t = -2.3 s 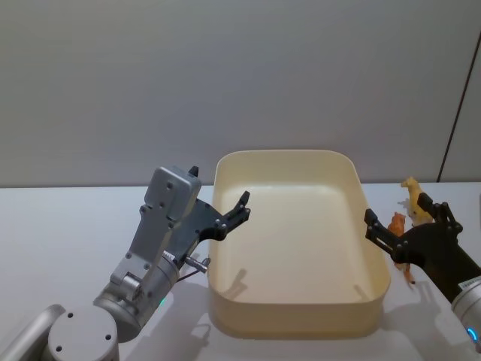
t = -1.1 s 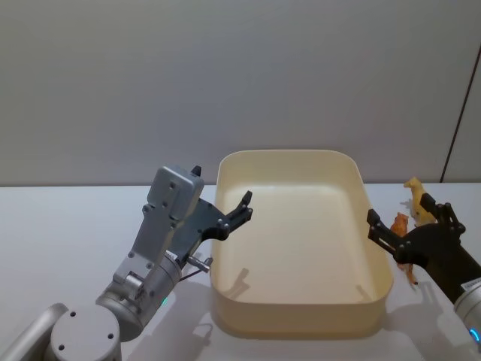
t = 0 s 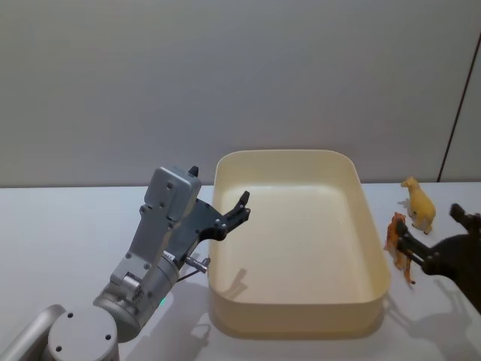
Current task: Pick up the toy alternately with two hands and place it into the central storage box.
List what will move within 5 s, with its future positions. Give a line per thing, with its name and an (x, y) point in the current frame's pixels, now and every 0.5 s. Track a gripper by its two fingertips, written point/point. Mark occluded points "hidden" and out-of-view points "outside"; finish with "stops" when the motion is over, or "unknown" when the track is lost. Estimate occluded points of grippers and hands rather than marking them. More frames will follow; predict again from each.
orange toy tiger: (399, 243) (399, 243) (399, 243) (399, 243) (404, 238) (408, 233) (417, 226) (407, 199) (350, 224) (335, 233) (332, 235)
robot's right gripper: (399, 225)/(452, 209) (418, 243)/(470, 227) (408, 246)/(457, 232) (378, 246)/(423, 232) (371, 243)/(400, 233) (377, 241)/(391, 236) (407, 230)/(422, 225) (400, 202)/(415, 195) (336, 186)/(353, 177) (311, 184)/(344, 165) (364, 175)/(408, 155)

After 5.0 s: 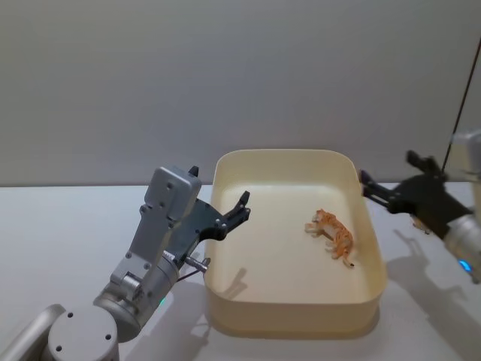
yellow toy animal: (420, 205) (420, 205) (420, 205) (420, 205) (420, 205) (421, 204) (422, 202) (402, 174) (381, 146) (294, 172) (245, 204)
robot's right gripper: (364, 175)/(408, 155) (430, 196)/(478, 182) (443, 211)/outside (417, 210)/(462, 197) (398, 211)/(436, 199) (399, 208)/(419, 201) (416, 209)/(430, 204) (414, 186)/(429, 179) (370, 155)/(384, 148) (307, 150)/(323, 140) (300, 146)/(333, 127)

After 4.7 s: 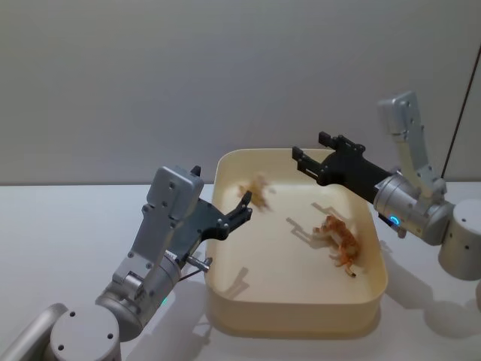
yellow toy animal: (255, 193) (238, 211) stops
black toy animal: hidden hidden hidden hidden hidden (164, 218) (164, 218) (164, 218) (161, 216) (157, 213) (160, 184)
robot's left gripper: (193, 178)/(241, 202) (193, 178)/(241, 202) (194, 178)/(241, 202) (195, 174)/(242, 194) (165, 170)/(212, 183) (144, 182)/(188, 192) (143, 203)/(185, 212) (135, 217)/(176, 224) (140, 221)/(167, 226) (145, 222)/(158, 224) (148, 191)/(162, 193)
robot's right gripper: (293, 151)/(316, 137) (321, 141)/(358, 121) (376, 138)/(418, 120) (397, 137)/(440, 120) (403, 137)/(447, 119) stops

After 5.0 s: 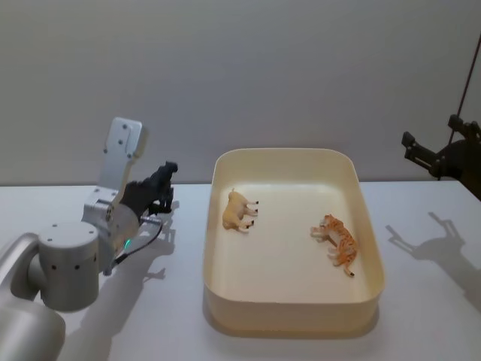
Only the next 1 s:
black toy animal: (160, 184) (186, 156) (226, 156)
robot's left gripper: (148, 191)/(162, 193) (176, 161)/(190, 165) (211, 162)/(224, 168)

